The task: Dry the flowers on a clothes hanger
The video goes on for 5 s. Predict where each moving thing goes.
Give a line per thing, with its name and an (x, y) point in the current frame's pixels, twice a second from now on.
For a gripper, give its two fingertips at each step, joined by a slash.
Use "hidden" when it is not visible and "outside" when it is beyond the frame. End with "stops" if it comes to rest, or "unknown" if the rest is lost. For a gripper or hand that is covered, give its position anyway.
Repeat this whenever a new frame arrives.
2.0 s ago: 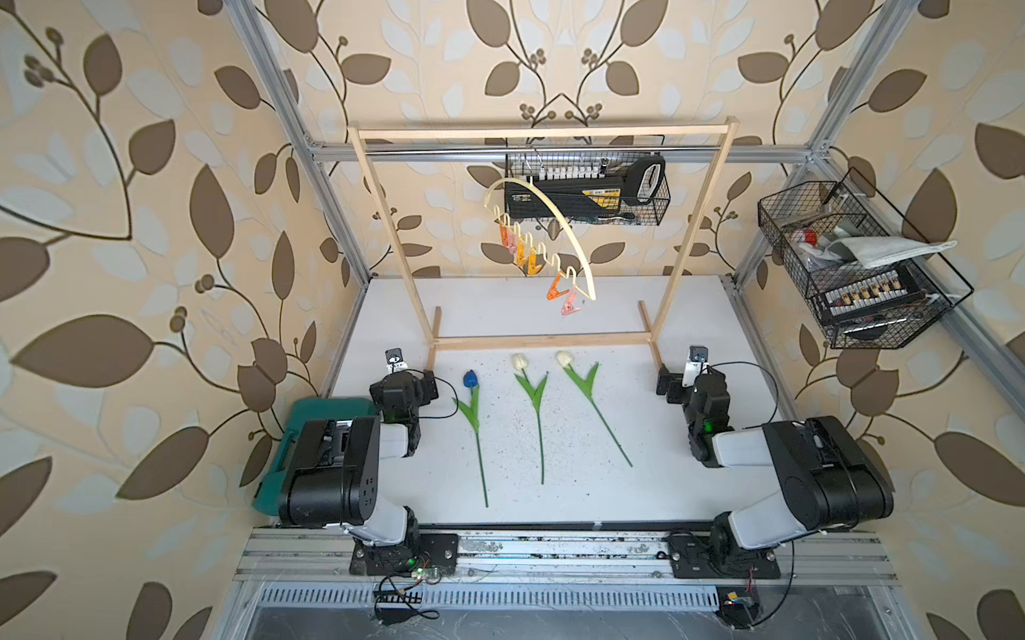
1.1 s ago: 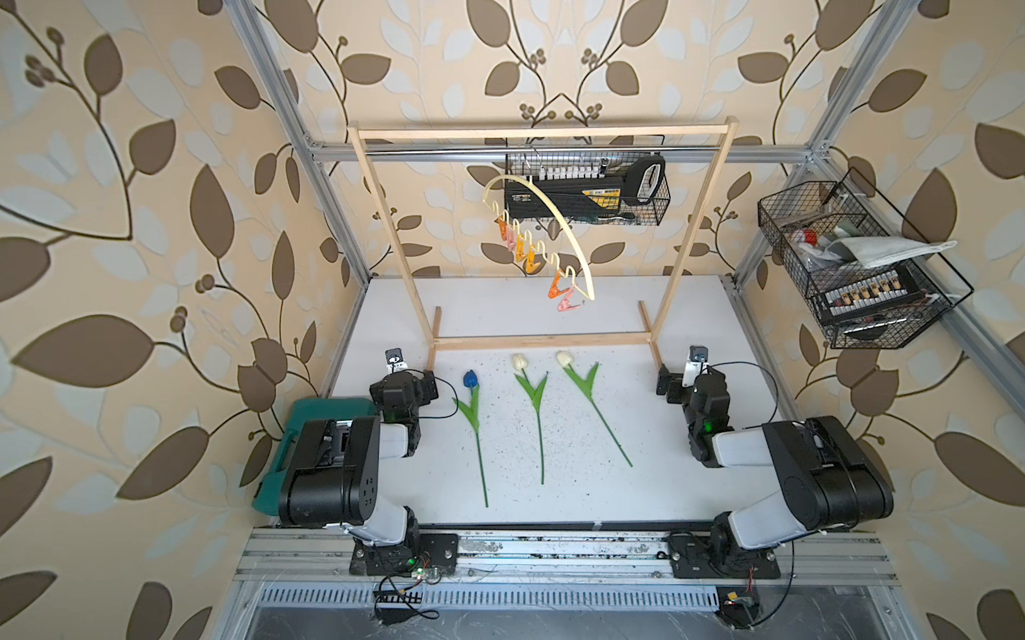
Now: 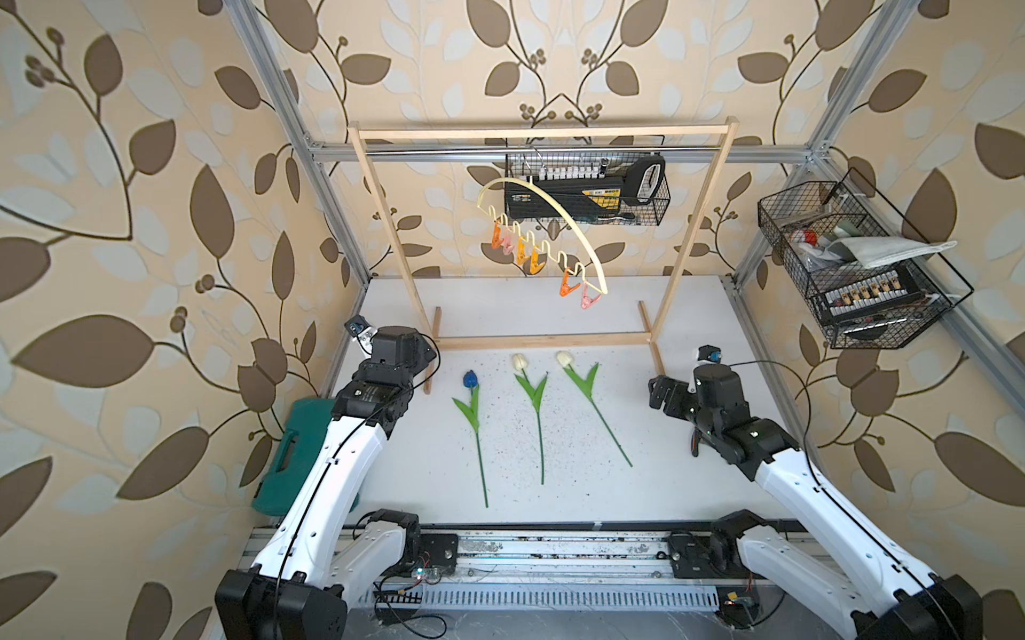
robot's left gripper: (377, 368)/(414, 340) (442, 396)/(473, 376) (463, 410)/(491, 396) (465, 412)/(494, 398) (510, 422)/(535, 421) (552, 421)/(567, 425) (570, 413)/(581, 415) stops
robot's right gripper: (651, 383)/(691, 394) (611, 416)/(630, 415) (601, 428)/(616, 424) (601, 424)/(602, 424) (596, 411)/(597, 411) (581, 434)/(582, 435) (573, 416)/(574, 417) (575, 424)/(575, 425) stops

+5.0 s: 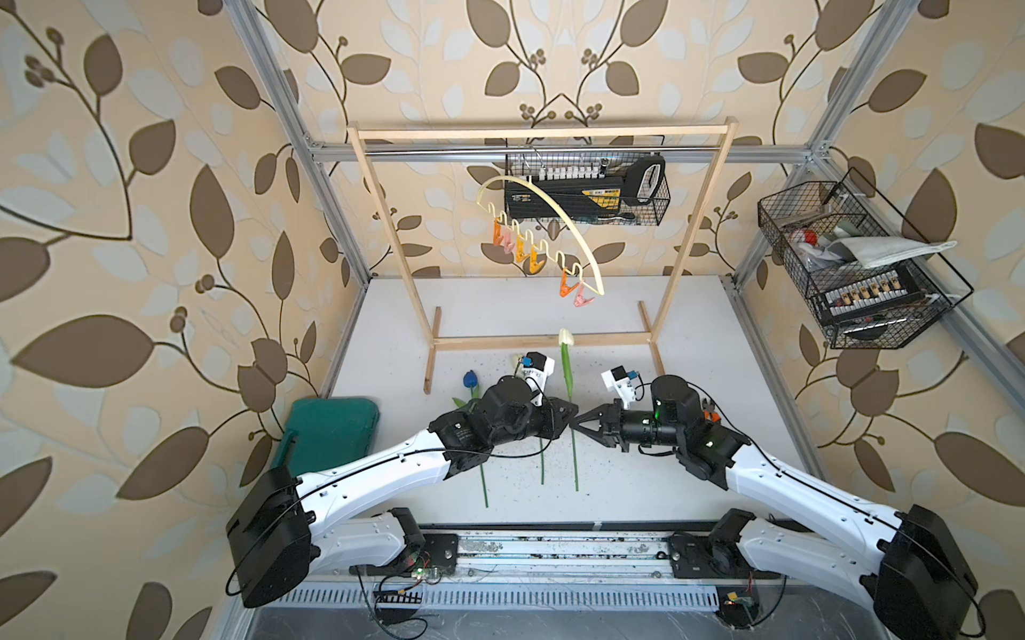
white tulip: (570, 394) (571, 385) (552, 384) (544, 398) (547, 410) (548, 413) (545, 413) (546, 413) (546, 417) (545, 431) (605, 406)
robot's left gripper: (571, 408)/(577, 409) (568, 398)/(570, 398) (551, 402)/(552, 401) (544, 408)/(545, 407) (547, 416)/(548, 415) (548, 416)/(549, 414) (548, 416)/(549, 414) (547, 416)/(548, 415) (547, 416)/(547, 415) (531, 422)/(555, 395) (493, 367)/(516, 355)
robot's right gripper: (571, 424)/(571, 425) (569, 420)/(575, 427) (600, 427)/(613, 421) (571, 464)/(579, 440) (543, 448)/(551, 424) (536, 441)/(542, 423) (531, 442)/(536, 424) (529, 434)/(535, 418) (529, 425)/(532, 418) (531, 420)/(532, 416) (621, 364)/(623, 362)

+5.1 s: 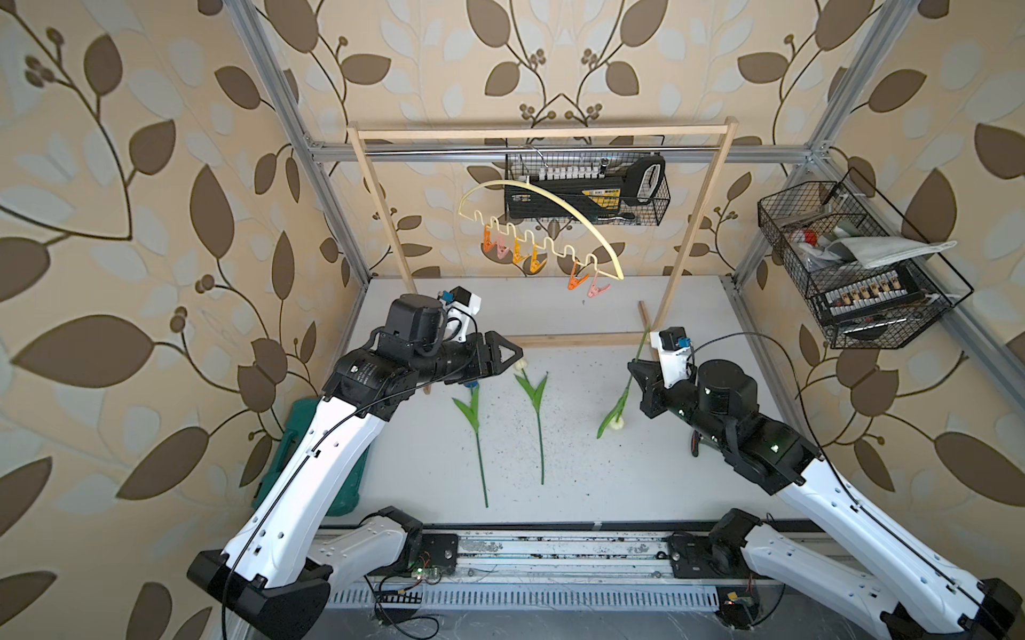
robot's left gripper: (498, 360)/(522, 353) (544, 317)/(570, 328) (563, 289)/(591, 305) (577, 284)/(604, 302) (591, 281)/(618, 302) (582, 280)/(608, 300) (580, 281)/(607, 299) (583, 277)/(609, 295) stops

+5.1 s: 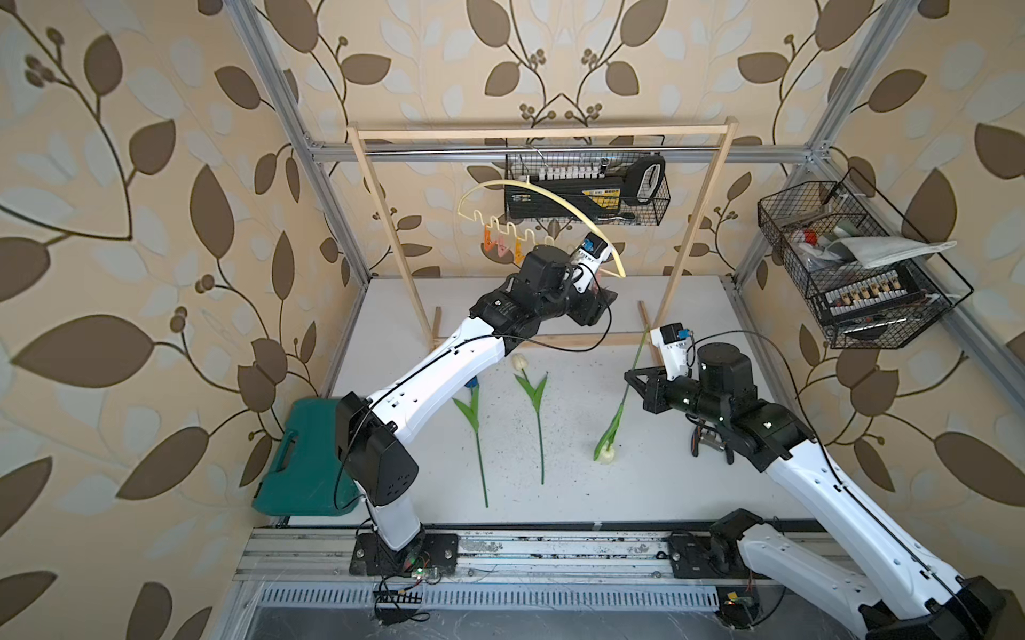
white tulip: (617, 414) (617, 414) (617, 414) (617, 414) (617, 414) (617, 414) (614, 413) (607, 409) (599, 404) (581, 395) (577, 393)
robot's left gripper: (591, 278)/(616, 296) (592, 276)/(616, 294) (597, 275)/(616, 290) (598, 273)/(615, 286) (597, 273)/(617, 288) (594, 273)/(617, 289) (596, 271)/(613, 283) stops
robot's right gripper: (626, 376)/(628, 375) (626, 376)/(627, 375) (626, 376)/(627, 375) (626, 376)/(628, 375) (626, 375)/(628, 375) (627, 375)/(628, 374) (626, 375)/(628, 375) (627, 375)/(628, 374) (615, 371)/(616, 370) (589, 358)/(590, 358) (584, 352)/(585, 352)

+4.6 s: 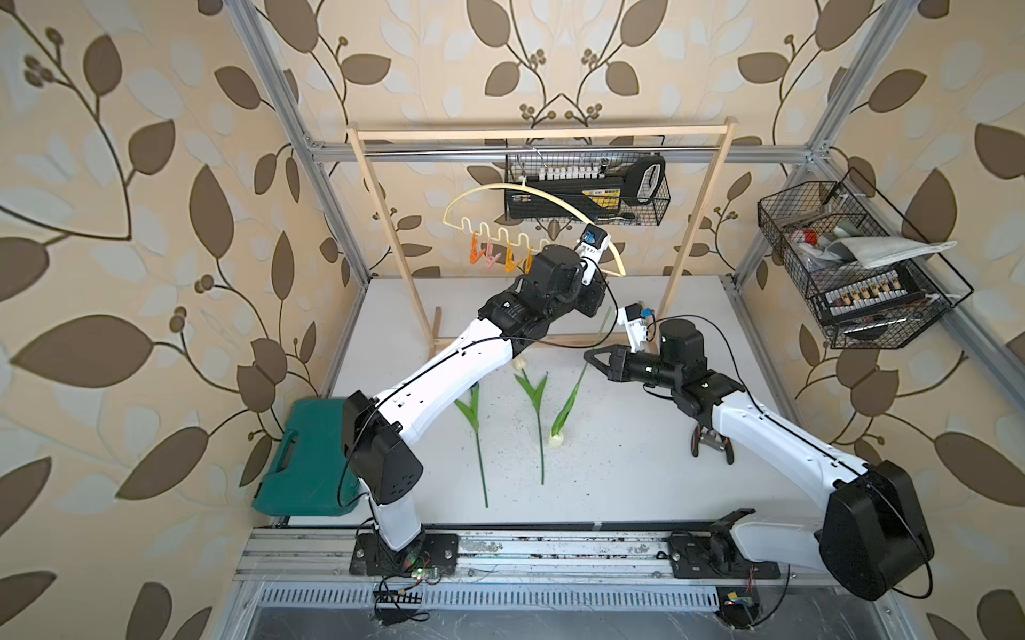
robot's left gripper: (597, 272)/(606, 276) (587, 270)/(614, 284) (588, 274)/(616, 291) (590, 272)/(619, 289) (594, 271)/(623, 290) (601, 276)/(627, 295) (602, 276)/(622, 290) (606, 274)/(621, 285) (607, 275)/(616, 281) stops

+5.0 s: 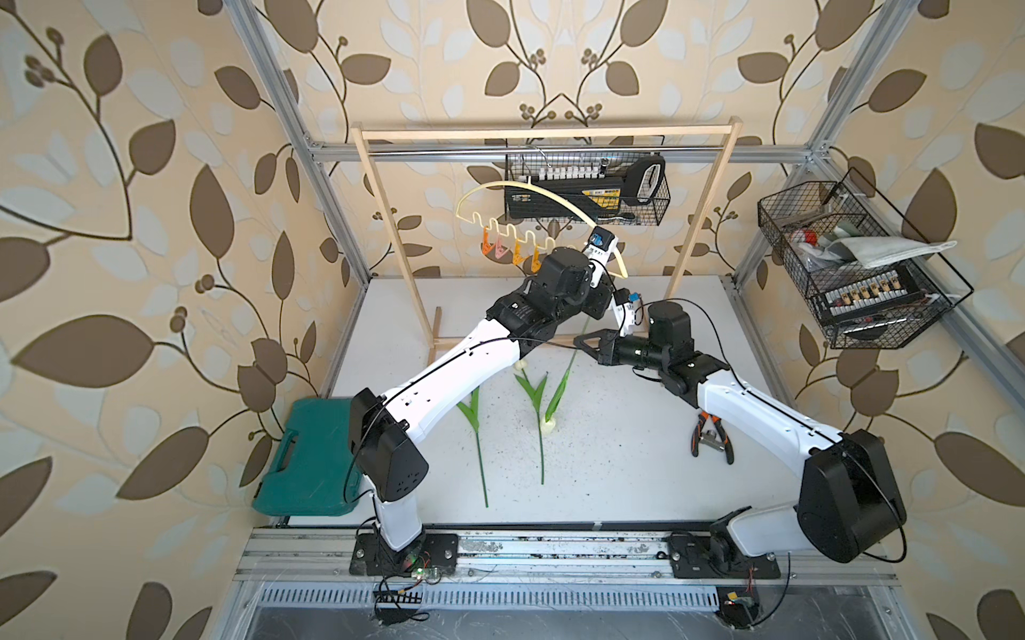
white tulip: (565, 376) (565, 371) (562, 365) (557, 363) (556, 367) (556, 368) (556, 368) (557, 366) (565, 362) (564, 351) (563, 342)
robot's left gripper: (603, 274)/(613, 279) (602, 273)/(612, 278) (602, 272)/(612, 277) (602, 273)/(611, 278) (602, 273)/(611, 278) (603, 270)/(612, 275) (598, 269)/(613, 276) (585, 266)/(614, 278) (581, 272)/(617, 288) (561, 275)/(599, 290) (468, 318)/(506, 315)
robot's right gripper: (575, 341)/(576, 341) (579, 332)/(580, 332) (583, 325)/(584, 325) (579, 321)/(580, 321) (573, 324)/(573, 324) (576, 323)/(576, 323) (576, 323)/(576, 323) (577, 322)/(577, 322) (574, 327)/(578, 328) (585, 336)/(597, 337) (595, 410)/(614, 403)

